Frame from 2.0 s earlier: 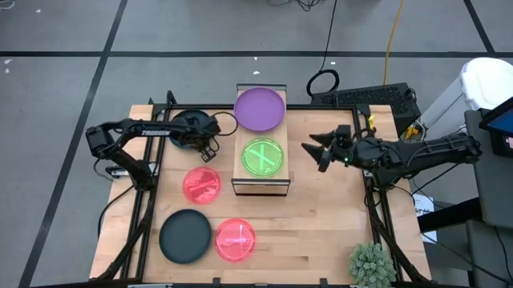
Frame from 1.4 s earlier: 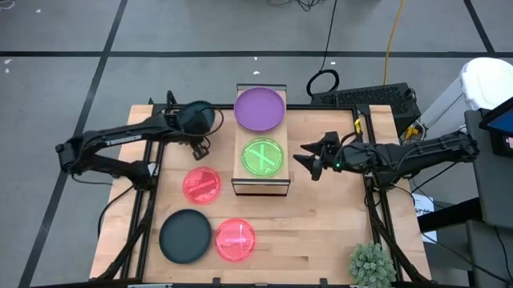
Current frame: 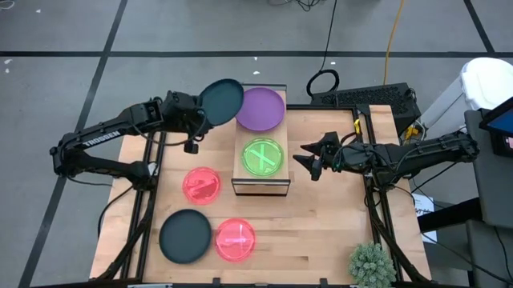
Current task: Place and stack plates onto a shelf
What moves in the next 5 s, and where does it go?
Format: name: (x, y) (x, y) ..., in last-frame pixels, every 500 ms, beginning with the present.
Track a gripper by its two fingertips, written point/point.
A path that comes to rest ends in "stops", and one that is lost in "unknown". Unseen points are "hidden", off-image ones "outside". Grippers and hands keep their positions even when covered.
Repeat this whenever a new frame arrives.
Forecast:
teal plate: (220, 102) (237, 86) (251, 85) (261, 94) (262, 98) (264, 100) (263, 102) (262, 104) stops
robot's left gripper: (214, 126)/(214, 127) (227, 108)/(227, 109) (245, 111)/(245, 111) (247, 115)/(247, 116) (248, 118)/(248, 119) (250, 121)/(250, 121) (250, 118)/(249, 120) (251, 120)/(250, 122) (251, 118)/(249, 126) (243, 116)/(244, 126) (232, 144)/(234, 154)

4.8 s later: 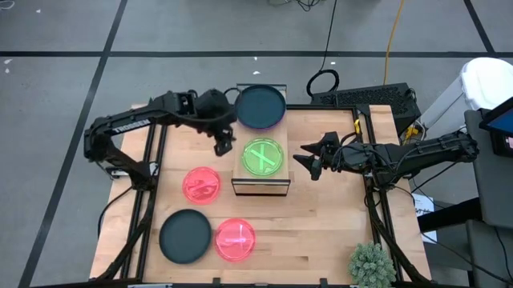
robot's left gripper: (232, 131)/(235, 140) (233, 156)/(235, 167) (230, 170)/(233, 181) (223, 174)/(224, 185) (221, 182)/(223, 195) (228, 198)/(228, 210) (229, 202)/(228, 215) stops
robot's right gripper: (294, 156)/(300, 147) (295, 172)/(298, 165) (297, 189)/(301, 184) (277, 212)/(282, 212) (263, 230)/(269, 230) (258, 238)/(264, 238) (255, 239)/(261, 239) (247, 239)/(253, 238) (252, 236)/(253, 236) (256, 234)/(256, 234) (257, 232)/(257, 232)

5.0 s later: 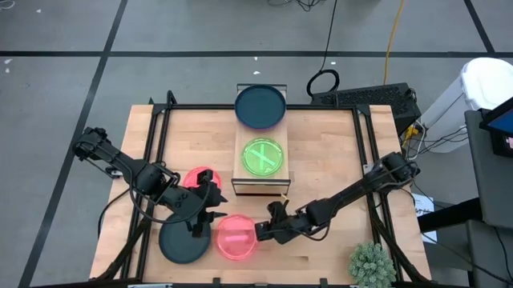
translucent pink plate: (236, 237) (254, 219) (265, 189) (266, 159) (263, 151) (262, 150) (261, 152) (261, 155) stops
robot's left gripper: (227, 202)/(227, 215) (227, 199)/(226, 212) (227, 177)/(229, 189) (224, 158)/(228, 168) (208, 141)/(213, 150) stops
robot's right gripper: (257, 232)/(257, 232) (274, 221)/(274, 221) (291, 186)/(291, 186) (289, 155)/(289, 155) (287, 141)/(287, 141) (278, 149)/(278, 149) (280, 148)/(280, 148) (281, 151)/(281, 151) (279, 151)/(279, 151) (279, 151)/(281, 152) (284, 146)/(289, 147)

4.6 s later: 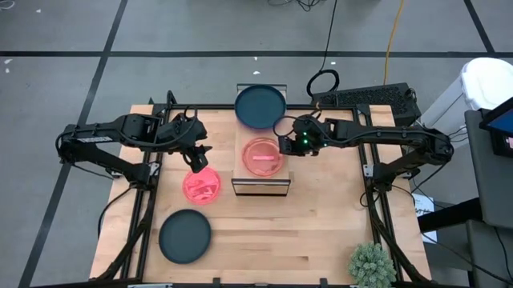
robot's left gripper: (208, 138)/(212, 147) (208, 138)/(213, 147) (208, 138)/(213, 147) (208, 138)/(213, 147) (208, 138)/(213, 147) (205, 144)/(211, 152) (196, 181)/(201, 188) (191, 207)/(189, 217) (186, 204)/(184, 214) (186, 209)/(186, 214) (187, 213)/(187, 214)
robot's right gripper: (280, 151)/(283, 152) (284, 146)/(289, 147) (289, 150)/(291, 150) (288, 154)/(288, 154) (286, 156)/(286, 156) (293, 147)/(293, 147) stops

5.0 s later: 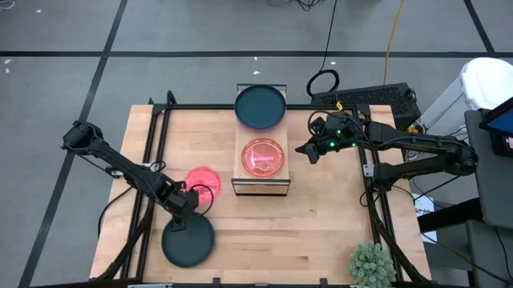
dark gray plate: (188, 239) (192, 240) (217, 229) (233, 175) (243, 122) (251, 84) (257, 73) (260, 80) (262, 88) (260, 100) (260, 102)
robot's left gripper: (187, 213)/(187, 214) (189, 213)/(189, 213) (208, 202)/(208, 202) (222, 158)/(223, 158) (218, 111)/(218, 111) (229, 82)/(229, 82) (229, 59)/(230, 59) (239, 61)/(239, 61) (240, 78)/(240, 78) (240, 88)/(241, 88) (239, 88)/(241, 89)

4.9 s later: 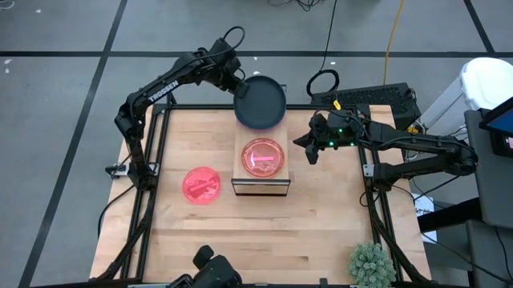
robot's left gripper: (239, 88)/(240, 89) (239, 88)/(242, 90) (237, 87)/(242, 91) (230, 99)/(234, 103) (216, 121)/(219, 126) (204, 155)/(207, 161) (184, 170)/(192, 177) (188, 168)/(197, 174) (190, 172)/(197, 176) (192, 173)/(194, 175) (194, 174)/(194, 174)
robot's right gripper: (294, 141)/(294, 141) (294, 141)/(294, 141) (294, 141)/(294, 141) (294, 141)/(294, 141) (293, 147)/(293, 147) (293, 160)/(293, 160) (293, 166)/(293, 166) stops

